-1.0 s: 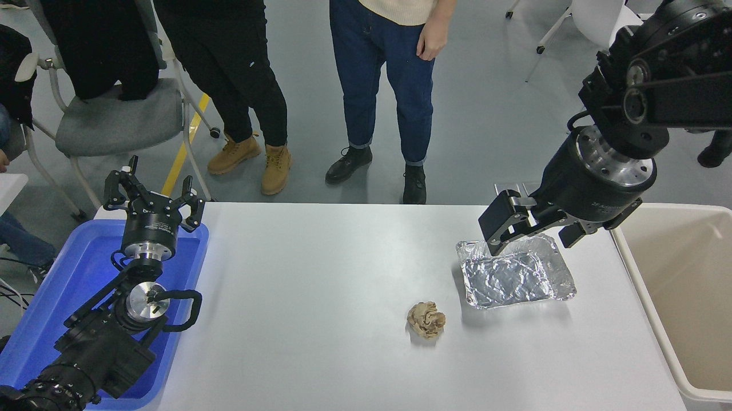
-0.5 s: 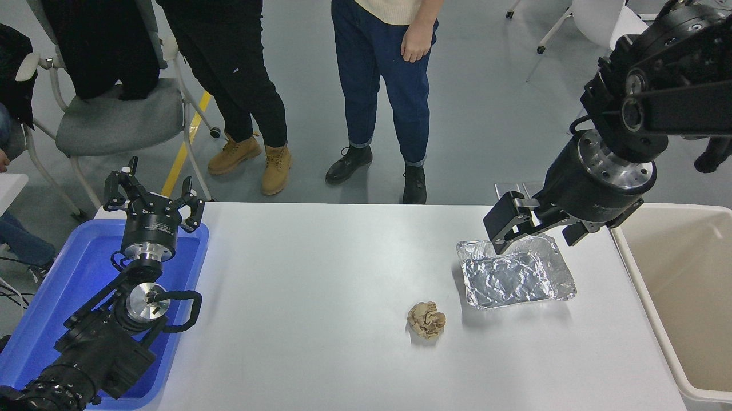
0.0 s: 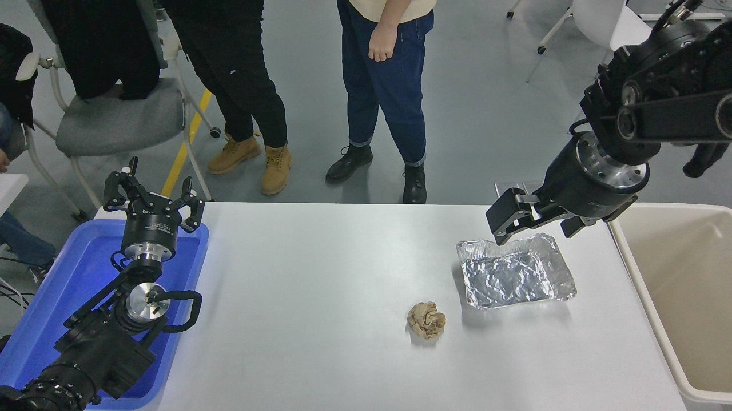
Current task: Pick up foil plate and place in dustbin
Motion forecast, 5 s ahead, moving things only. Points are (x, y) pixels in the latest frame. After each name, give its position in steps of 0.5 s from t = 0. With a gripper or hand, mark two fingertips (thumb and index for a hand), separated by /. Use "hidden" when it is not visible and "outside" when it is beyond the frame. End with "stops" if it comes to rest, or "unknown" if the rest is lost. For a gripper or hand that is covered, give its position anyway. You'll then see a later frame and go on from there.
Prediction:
foil plate: (516, 272) (516, 272) (516, 272) (516, 272) (516, 272) (516, 272) (512, 262) (509, 255) (528, 238) (567, 192) (600, 170)
right hand: (371, 56)/(377, 60) (367, 56)/(374, 62) (364, 57)/(371, 63) (361, 58)/(368, 64) (370, 58)/(376, 64) (413, 53)/(418, 58) (430, 44)/(434, 50) (431, 39)/(434, 45) (435, 37)/(437, 42) (437, 37)/(439, 43) (437, 42)/(440, 47)
passerby's hand: outside outside outside outside outside outside outside outside (621, 47)/(627, 53) (635, 47)/(640, 53) (663, 70)/(667, 78)
robot's right gripper: (506, 236)/(568, 229) (551, 227)/(605, 221) (568, 244)/(614, 242) (559, 242)/(602, 243) (546, 255)/(588, 259) (546, 265)/(566, 268) (560, 266)/(560, 266) (551, 263)/(551, 263) (577, 225)/(577, 225) (627, 166)/(627, 166) (666, 132)/(666, 132)

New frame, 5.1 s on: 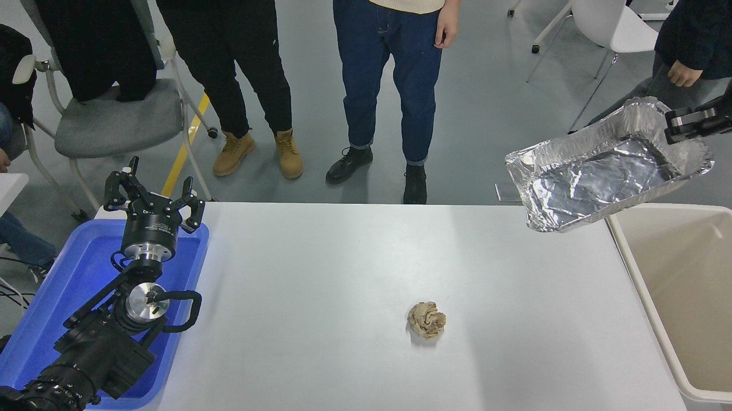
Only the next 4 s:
foil plate: (606, 167) (699, 200) (725, 235) (714, 268) (702, 287) hidden hidden hidden hidden
left hand: outside outside (230, 7)/(248, 25) (235, 13)/(246, 27) (238, 19)/(243, 29) (244, 20)/(251, 29) (250, 21)/(256, 29) (246, 18)/(253, 27) (254, 15)/(261, 24)
passerby's hand: (669, 75)/(672, 83) (713, 109)/(717, 119) outside outside outside outside outside outside outside
robot's right gripper: (676, 133)/(676, 133) outside outside outside outside (697, 261)/outside (591, 241)/(635, 257) (515, 228)/(565, 235) (459, 234)/(517, 229)

